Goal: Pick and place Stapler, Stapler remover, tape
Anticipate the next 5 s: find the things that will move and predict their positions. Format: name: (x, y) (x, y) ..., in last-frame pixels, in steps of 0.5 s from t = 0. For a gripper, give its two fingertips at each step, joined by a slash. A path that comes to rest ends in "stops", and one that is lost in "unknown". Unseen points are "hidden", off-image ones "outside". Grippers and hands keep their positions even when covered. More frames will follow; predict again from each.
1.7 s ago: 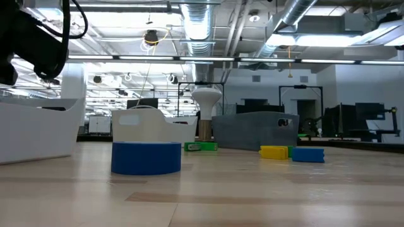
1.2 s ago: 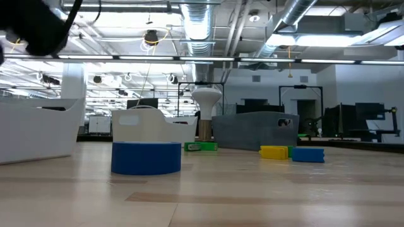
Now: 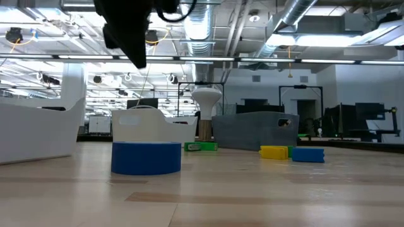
green stapler: (201, 146) (201, 146) (201, 146) (201, 146) (201, 146) (201, 146) (199, 146) (197, 146) (203, 138) (219, 117) (235, 95)
robot's left gripper: (142, 67)/(142, 67) (184, 69)/(184, 68) (197, 80)/(197, 80) (198, 110)/(199, 109) (208, 133)/(208, 133) (209, 139)/(209, 139) (207, 143)/(208, 143) (203, 151)/(204, 151) (213, 138)/(214, 138) (234, 75)/(234, 75) (246, 87)/(246, 87)

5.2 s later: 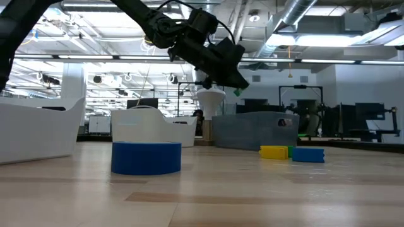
green stapler: (241, 88) (241, 76) (249, 64) (256, 87) (256, 110) (254, 126) (252, 141) (251, 145) stops
robot's left gripper: (245, 89)/(246, 89) (248, 85)/(249, 84) (248, 60)/(248, 60) (264, 75)/(264, 75) (267, 108)/(268, 108) (257, 117)/(261, 117) (262, 100)/(266, 99) (245, 36)/(245, 36) (172, 1)/(172, 1) outside outside
robot's right gripper: outside outside outside outside outside outside outside outside outside outside/(251, 3) (280, 37)/(280, 37)

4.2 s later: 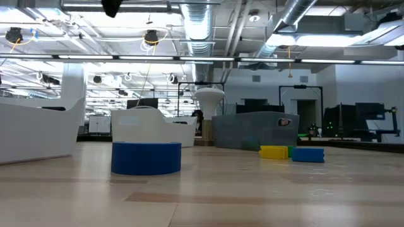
blue stapler: (308, 155) (308, 155) (308, 155) (308, 155) (308, 155) (308, 155) (308, 155) (308, 155) (306, 155) (296, 143) (278, 114)
robot's right gripper: outside (253, 19)/(253, 20) (285, 38)/(285, 38) (282, 91)/(282, 91) (281, 136)/(281, 136) (288, 132)/(287, 133) (319, 135)/(312, 138) (301, 137)/(299, 138) (305, 151)/(303, 152) (303, 152)/(302, 152) (272, 105)/(272, 105)

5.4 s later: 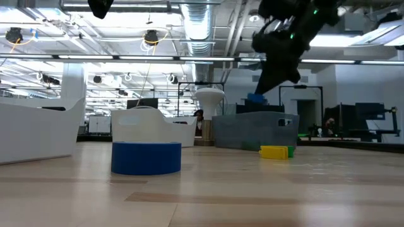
green stapler: (282, 152) (282, 152) (282, 152) (282, 152) (282, 152) (282, 152) (291, 152) (293, 153) stops
robot's right gripper: (256, 94)/(256, 94) (264, 121)/(264, 121) (256, 111)/(258, 111) (272, 99)/(272, 101) (274, 120)/(274, 122) (274, 142)/(274, 142) (278, 148)/(278, 147) (287, 132)/(289, 133) (298, 135)/(301, 136) (293, 134)/(299, 138) (290, 138)/(296, 141)

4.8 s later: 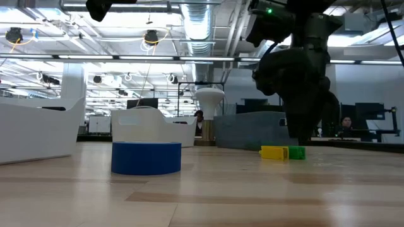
green stapler: (293, 153) (296, 153) (289, 153) (281, 153) (278, 153) (278, 153) (278, 153) (278, 153) (278, 153) (258, 116) (251, 95)
yellow stapler: (274, 153) (274, 153) (268, 153) (263, 154) stops
robot's right gripper: (293, 138)/(300, 142) (293, 149)/(300, 151) (284, 156)/(288, 157) (271, 121)/(271, 121) (285, 113)/(285, 118) (295, 145)/(290, 150) (285, 155)/(282, 157) (283, 155)/(282, 156) (281, 154)/(280, 155) (258, 119)/(259, 120) (249, 94)/(250, 96)

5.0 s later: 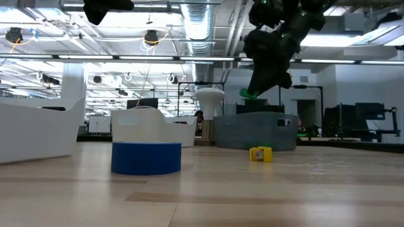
green stapler: (251, 95) (254, 112) hidden hidden hidden (261, 141) stops
robot's right gripper: (249, 94)/(250, 96) (251, 110)/(254, 111) (254, 129)/(257, 129) (252, 128)/(257, 129) (250, 102)/(253, 108) (249, 70)/(245, 74) (244, 68)/(248, 75) (238, 56)/(243, 64) (236, 57)/(247, 63) (246, 123)/(275, 129) (231, 140)/(265, 143)

